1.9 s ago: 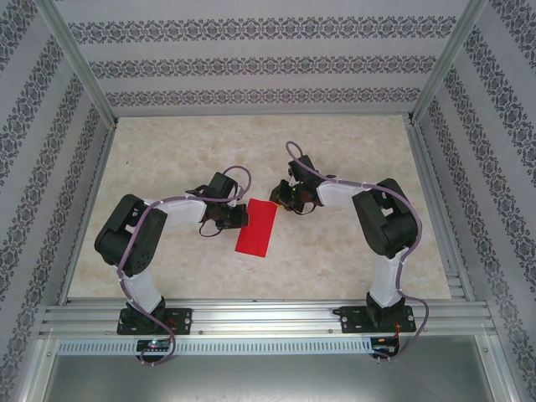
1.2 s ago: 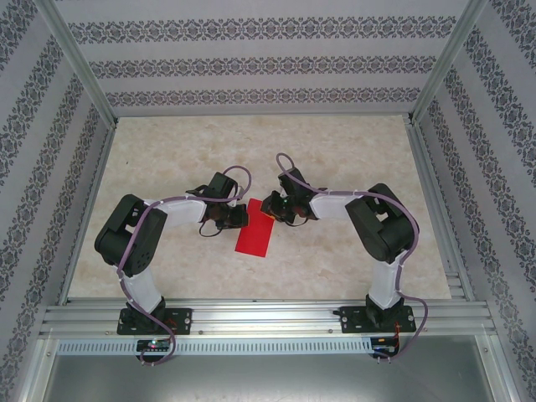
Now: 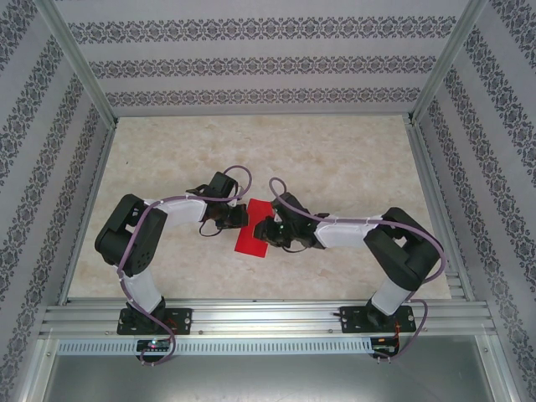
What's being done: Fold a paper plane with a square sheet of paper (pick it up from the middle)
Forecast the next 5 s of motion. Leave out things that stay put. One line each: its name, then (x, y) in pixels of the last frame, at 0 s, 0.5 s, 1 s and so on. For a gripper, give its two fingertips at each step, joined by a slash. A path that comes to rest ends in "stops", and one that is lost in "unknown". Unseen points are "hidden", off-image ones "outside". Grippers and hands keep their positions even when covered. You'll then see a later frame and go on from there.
robot's left gripper: (245, 224)/(246, 224) (245, 225)/(246, 225) (245, 225)/(246, 225) (245, 225)/(246, 225) (244, 227)/(245, 227) (241, 229)/(242, 229) (246, 217)/(248, 216) (246, 220)/(248, 219) (245, 221)/(247, 220) (242, 221)/(248, 218) (233, 217)/(244, 212)
robot's right gripper: (254, 236)/(259, 238) (253, 246)/(258, 248) (259, 244)/(264, 246) (265, 200)/(270, 203) (263, 200)/(269, 204) (264, 209)/(278, 210) (244, 255)/(259, 244) (229, 259)/(245, 246) (239, 252)/(246, 247) (250, 245)/(250, 245) (253, 246)/(253, 246)

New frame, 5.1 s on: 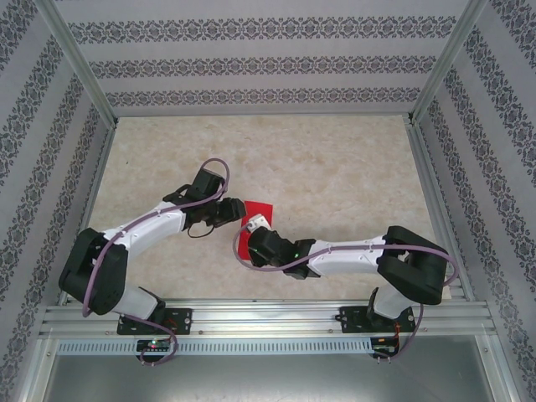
robot's left gripper: (232, 219)/(243, 214) (231, 228)/(244, 222) (237, 233)/(251, 224) (243, 238)/(252, 231) (251, 232)/(252, 231) (252, 230)/(254, 229) (252, 230)/(254, 229) (231, 226)/(243, 220) (225, 230)/(238, 224) (232, 233)/(243, 227) (238, 239)/(248, 235)
robot's right gripper: (252, 245)/(253, 245) (254, 241)/(254, 241) (253, 244)/(253, 244) (249, 249)/(250, 248) (250, 254)/(261, 244) (244, 255)/(257, 241) (249, 246)/(254, 242) (254, 242)/(255, 241) (255, 241)/(257, 240) (258, 241)/(260, 241) (260, 242)/(262, 242)

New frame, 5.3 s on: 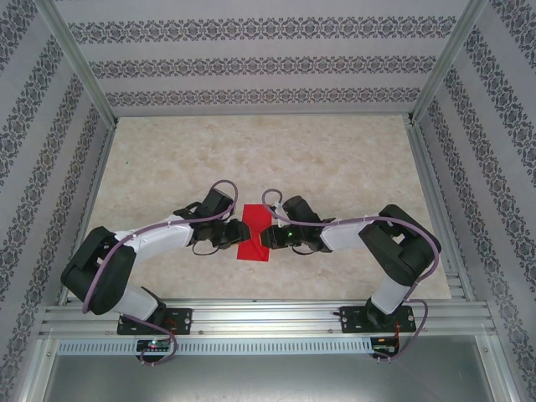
robot's left gripper: (240, 242)/(248, 238) (242, 244)/(247, 242) (242, 246)/(246, 244) (241, 247)/(245, 246) (240, 247)/(244, 245) (245, 235)/(249, 233) (253, 230)/(257, 228) (253, 230)/(257, 228) (252, 232)/(252, 232) stops

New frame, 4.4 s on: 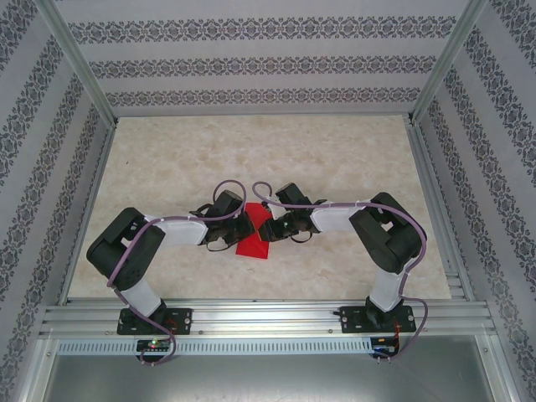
robot's right gripper: (259, 238)/(262, 237) (262, 227)/(268, 227) (256, 245)/(259, 246) (256, 251)/(259, 251) (259, 255)/(262, 256) (260, 257)/(263, 257) (264, 262)/(267, 263) (256, 248)/(259, 249) (257, 255)/(259, 256) stops

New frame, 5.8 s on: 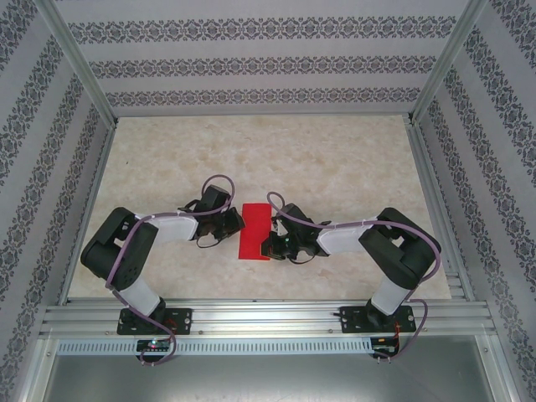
robot's left gripper: (241, 227)/(242, 226) (246, 216)/(249, 215) (261, 230)/(263, 230) (259, 234)/(260, 233) (258, 234)/(259, 233) (258, 234)/(259, 233) (257, 233)/(258, 233) (258, 233)/(258, 233) (258, 233)/(258, 233) (255, 231)/(259, 229) (250, 232)/(254, 231)
robot's right gripper: (261, 255)/(262, 255) (262, 255)/(263, 255) (263, 256)/(263, 256) (262, 256)/(263, 256) (262, 255)/(263, 256) (256, 247)/(258, 248) (259, 251)/(261, 252) (269, 259)/(272, 261) (264, 247)/(267, 248) stops

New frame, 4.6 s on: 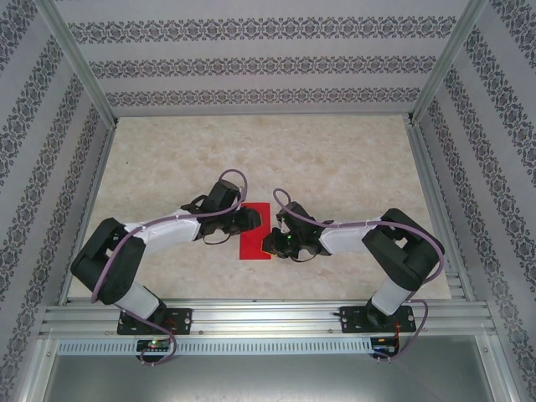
red folded paper: (255, 231) (255, 231) (255, 231) (255, 230) (254, 230) (253, 230) (262, 223) (273, 222) (281, 227) (281, 229) (274, 230)
robot's left gripper: (254, 226)/(260, 223) (248, 235)/(251, 233) (246, 234)/(250, 233) (247, 234)/(250, 233) (247, 234)/(250, 233) (247, 232)/(251, 231) (241, 219)/(246, 217) (219, 222)/(226, 220) (205, 223)/(212, 219) (200, 224)/(208, 220) (235, 228)/(241, 226)
robot's right gripper: (262, 250)/(265, 252) (261, 246)/(265, 248) (268, 235)/(275, 237) (263, 235)/(268, 237) (260, 234)/(266, 237) (259, 236)/(262, 238) (264, 236)/(265, 236) (301, 212)/(303, 212) (295, 227)/(297, 227) (248, 241)/(259, 239) (279, 223)/(292, 228)

